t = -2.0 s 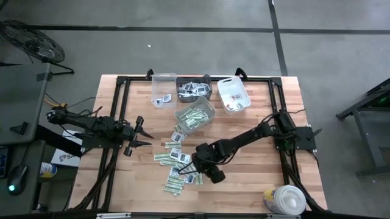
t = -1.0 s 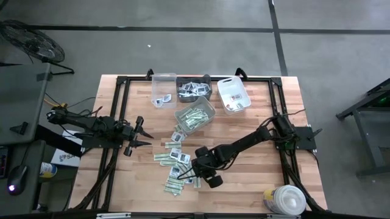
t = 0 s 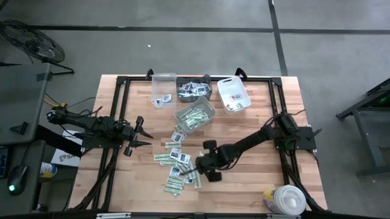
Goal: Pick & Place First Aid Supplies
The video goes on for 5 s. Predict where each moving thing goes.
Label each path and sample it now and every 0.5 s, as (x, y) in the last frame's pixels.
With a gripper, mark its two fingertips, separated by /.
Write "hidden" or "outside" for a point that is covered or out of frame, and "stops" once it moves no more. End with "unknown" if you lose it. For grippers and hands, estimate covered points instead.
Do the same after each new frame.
green wrapped bandage: (202, 158) hidden hidden hidden hidden (196, 118) stops
robot's right gripper: (206, 162)/(206, 162) (198, 143)/(198, 143) (193, 121)/(193, 121) (193, 118)/(194, 117) (190, 122)/(193, 120) (191, 151)/(193, 147) (201, 183)/(200, 176) (201, 192)/(198, 182) (200, 190)/(198, 181) (199, 187)/(197, 179) (198, 183)/(197, 178)

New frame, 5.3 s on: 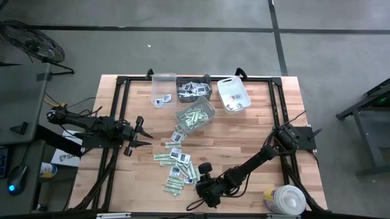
green wrapped bandage: (198, 178) (200, 177) (200, 174) (200, 166) (196, 146) (191, 124) (190, 115) (191, 116) stops
green wrapped bandage: (191, 170) (192, 169) (194, 167) (197, 164) (197, 160) (195, 155) stops
robot's right gripper: (199, 183)/(198, 179) (199, 183)/(199, 183) (201, 181)/(201, 181) (199, 171)/(199, 171) (194, 149)/(194, 149) (191, 122)/(191, 122) (192, 112)/(192, 112) (192, 114)/(192, 114) (192, 119)/(194, 116) (199, 144)/(201, 141) (199, 150)/(201, 148)

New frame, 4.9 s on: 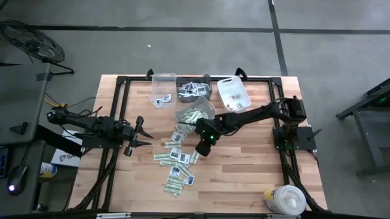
green wrapped bandage: (195, 155) (195, 155) (195, 155) (195, 155) (195, 155) (195, 155) (195, 155) (195, 155) (194, 155) (194, 152) (193, 144)
robot's right gripper: (199, 150)/(201, 147) (199, 150)/(201, 147) (199, 147)/(201, 144) (201, 149)/(203, 147) (200, 151)/(202, 149) (200, 152)/(202, 150) (199, 152)/(202, 150) (198, 153)/(202, 150) (196, 154)/(199, 152) (197, 153)/(197, 153) (192, 128)/(192, 128)

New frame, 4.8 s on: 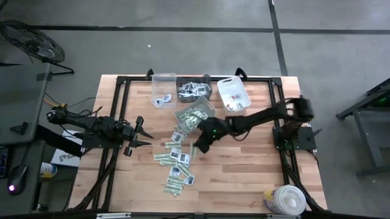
green wrapped bandage: (193, 150) (194, 135) (194, 120) stops
robot's right gripper: (193, 147)/(193, 147) (196, 113)/(196, 113) (198, 111)/(198, 111) (196, 112)/(200, 112) (195, 114)/(199, 113) (202, 111)/(206, 109) (206, 130)/(208, 126) (214, 155)/(216, 150) (216, 171)/(220, 168) (201, 180)/(205, 178) (192, 185)/(197, 183)

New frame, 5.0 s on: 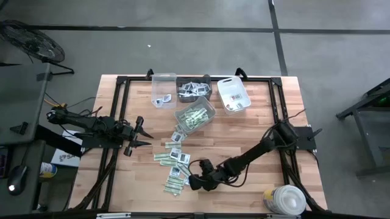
square alcohol wipe packet: (190, 179) (190, 179) (190, 179) (190, 179) (190, 179) (189, 181) (189, 179) (189, 167) (182, 150) (172, 131) (170, 125)
robot's left gripper: (153, 139)/(152, 144) (153, 139)/(152, 144) (153, 139)/(152, 144) (153, 139)/(152, 144) (153, 139)/(152, 144) (153, 139)/(152, 144) (153, 139)/(152, 144) (154, 132)/(153, 137) (155, 130)/(154, 135) (153, 123)/(152, 127) (162, 123)/(162, 128)
robot's right gripper: (192, 185)/(197, 183) (191, 184)/(196, 183) (190, 179)/(195, 179) (189, 176)/(194, 176) (191, 175)/(194, 174) (193, 175)/(193, 175) (195, 179)/(195, 179) (191, 169)/(191, 169) (187, 149)/(187, 149) (177, 131)/(177, 131) (175, 124)/(175, 124)

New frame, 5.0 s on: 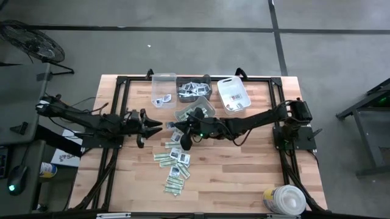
square alcohol wipe packet: (170, 125) (169, 126) (171, 118) (170, 107) (164, 92) (161, 88) (166, 89) (168, 95) stops
robot's left gripper: (162, 123)/(162, 128) (171, 123)/(172, 127) (171, 120)/(171, 120) (166, 105)/(166, 105) (160, 92)/(160, 92) (157, 87)/(157, 87) (164, 85)/(164, 86) (162, 83)/(165, 86) (162, 88)/(163, 91) (157, 106)/(158, 107) (154, 123)/(154, 123)
robot's right gripper: (175, 124)/(175, 124) (174, 125)/(174, 125) (175, 129)/(175, 129) (191, 118)/(192, 111) (199, 109)/(202, 102) (200, 102)/(205, 96) (202, 98)/(207, 93) (202, 98)/(207, 93) (202, 106)/(207, 100) (201, 114)/(204, 107) (205, 126)/(208, 119)

